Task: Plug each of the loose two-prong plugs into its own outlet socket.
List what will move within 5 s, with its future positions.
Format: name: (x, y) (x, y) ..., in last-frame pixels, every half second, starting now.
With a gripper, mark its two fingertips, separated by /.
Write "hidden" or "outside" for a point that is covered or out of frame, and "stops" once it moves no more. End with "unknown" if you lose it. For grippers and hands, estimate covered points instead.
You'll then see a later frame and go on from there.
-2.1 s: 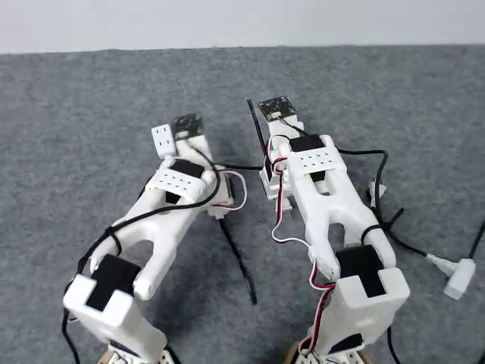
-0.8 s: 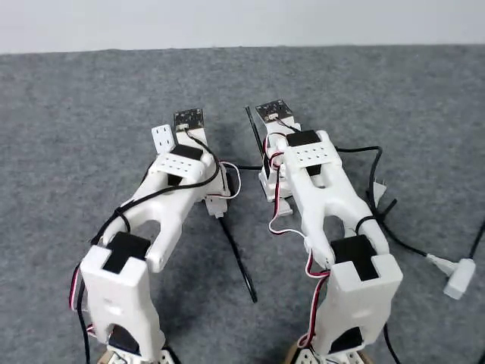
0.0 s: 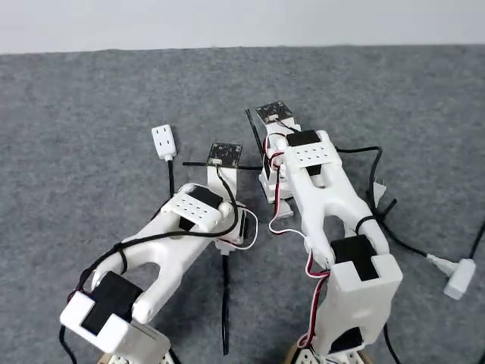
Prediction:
white plug with black cord: (270, 171) (271, 162) (261, 172) (244, 189) (240, 203) (248, 213) (240, 213) (235, 212) (232, 212) (229, 213) (229, 217)
left gripper: (215, 231)/(236, 231) (213, 225)/(250, 223) (174, 201)/(207, 203) (165, 207)/(181, 216) (182, 226)/(191, 236) (186, 230)/(194, 239) (156, 223)/(166, 230) (149, 221)/(158, 227) stops
right gripper: (277, 204)/(288, 200) (275, 199)/(286, 196) (270, 212)/(281, 208) (258, 229)/(269, 223) (252, 236)/(264, 229) (251, 235)/(262, 229) (237, 229)/(248, 224) (231, 228)/(242, 224) (228, 230)/(239, 225) (225, 231)/(236, 226) (223, 233)/(235, 228)

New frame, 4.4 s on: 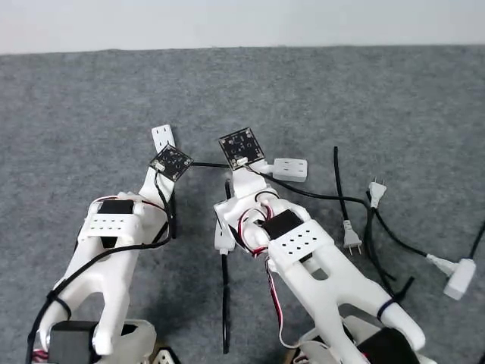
white outlet socket with black cord: (225, 271) (226, 274) (228, 276) (230, 278) (232, 280) (257, 273) (307, 262) hidden hidden hidden hidden
white plug with black cord: (230, 212) (229, 216) (228, 221) (218, 227) (205, 234) hidden hidden hidden hidden (435, 243) (436, 243)
left gripper: (149, 221)/(158, 227) (148, 221)/(158, 227) (148, 221)/(158, 227) (129, 218)/(140, 222) (105, 215)/(118, 216) (100, 215)/(114, 215) (108, 213)/(123, 214) (120, 216)/(135, 219) (147, 211)/(173, 217) (224, 175)/(247, 202) (268, 158)/(280, 190)
right gripper: (225, 231)/(236, 226) (224, 233)/(235, 228) (222, 235)/(234, 229) (217, 241)/(229, 235) (212, 248)/(222, 241) (233, 235)/(244, 229) (296, 214)/(308, 210) outside outside (472, 260)/(480, 249) (472, 260)/(480, 249)

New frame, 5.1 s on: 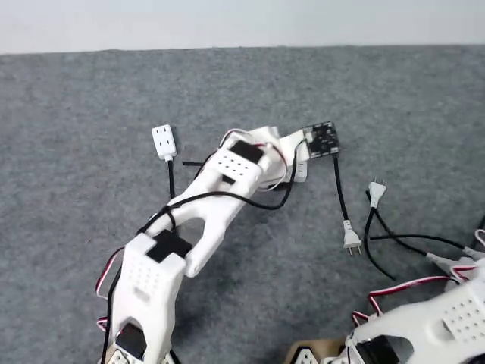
white outlet socket with black cord: hidden hidden hidden hidden hidden (479, 315) (479, 315) (479, 315) (477, 314) (471, 310) (465, 307)
white plug with black cord: (436, 243) (436, 243) (436, 243) (435, 243) (435, 243) (434, 243) (433, 243) (433, 243) (432, 242) (428, 241) (424, 240)
white outlet socket with black cord: (256, 168) hidden hidden hidden hidden (246, 233) (236, 237) (219, 243) (224, 243) stops
left gripper: (277, 155)/(286, 187) (276, 157)/(285, 184) (275, 159)/(284, 180) (268, 167)/(279, 183) (257, 179)/(273, 190) (246, 191)/(266, 197) (229, 200)/(250, 202) (207, 207)/(229, 206) (214, 207)/(235, 209) (216, 211)/(245, 214) (200, 217)/(244, 220)
right gripper: (472, 260)/(480, 249) (472, 260)/(480, 249) (472, 260)/(480, 249) (471, 260)/(479, 249) (470, 259)/(478, 249) (468, 259)/(476, 248) (468, 259)/(476, 248) (468, 259)/(476, 248) (465, 257)/(476, 247) (460, 249)/(477, 244) (436, 220)/(462, 224)

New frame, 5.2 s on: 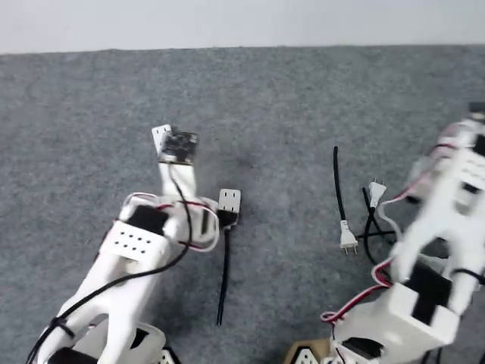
left gripper: (186, 220)/(233, 219) (168, 202)/(215, 201) stops
right gripper: (417, 200)/(443, 206) (365, 218)/(390, 221) (362, 227)/(386, 227) (365, 208)/(389, 208) (367, 189)/(391, 188) (367, 206)/(389, 205) (389, 243)/(408, 235) (392, 249)/(410, 239) (392, 254)/(408, 243) (389, 256)/(400, 247) (396, 247)/(404, 241)

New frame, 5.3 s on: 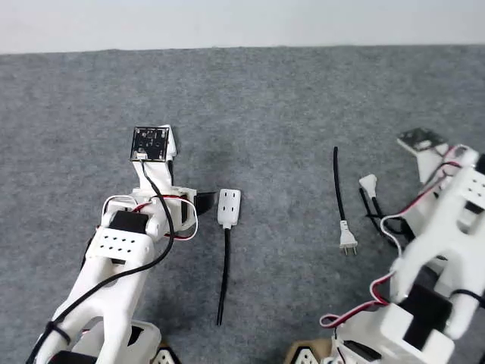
white plug with curved black cord: (385, 217) (376, 214) (341, 202) (330, 198) (318, 193) (317, 190) (315, 187) (311, 176) (312, 174) (277, 187) (280, 188)
white plug with black cord: (343, 209) (343, 209) (343, 209) (339, 209) (336, 209) (331, 205) (325, 201) (325, 201) (325, 201) (325, 201) hidden
right gripper: (407, 235)/(414, 230) (381, 212)/(389, 209) (338, 192)/(346, 188) (341, 191)/(345, 184) (345, 190)/(345, 180) (347, 186)/(344, 176) (349, 182)/(346, 171) (340, 184)/(341, 173) (318, 195)/(329, 192) (284, 206)/(296, 201) (287, 206)/(302, 200)

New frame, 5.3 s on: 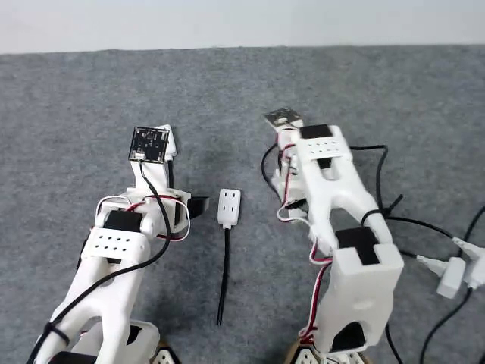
white plug with curved black cord: (281, 188) (284, 189) (279, 188) (280, 188) (278, 186) (275, 184) (270, 180) (261, 173) (253, 167) (273, 184) (276, 193)
left gripper: (162, 203)/(209, 202) (162, 203)/(209, 202) (162, 203)/(209, 202) (162, 203)/(209, 202) (162, 203)/(209, 202) (162, 203)/(209, 202) (163, 203)/(209, 203) (163, 202)/(204, 204) (162, 201)/(181, 205) (158, 203)/(174, 206) (158, 203)/(174, 206)
right gripper: (288, 206)/(305, 199) (292, 205)/(312, 196) (288, 207)/(303, 194) (291, 207)/(303, 194) (289, 205)/(300, 194) (286, 203)/(297, 193) (282, 200)/(294, 192) (278, 197)/(289, 189) (274, 196)/(286, 189) (282, 207)/(297, 201) (288, 208)/(310, 202)

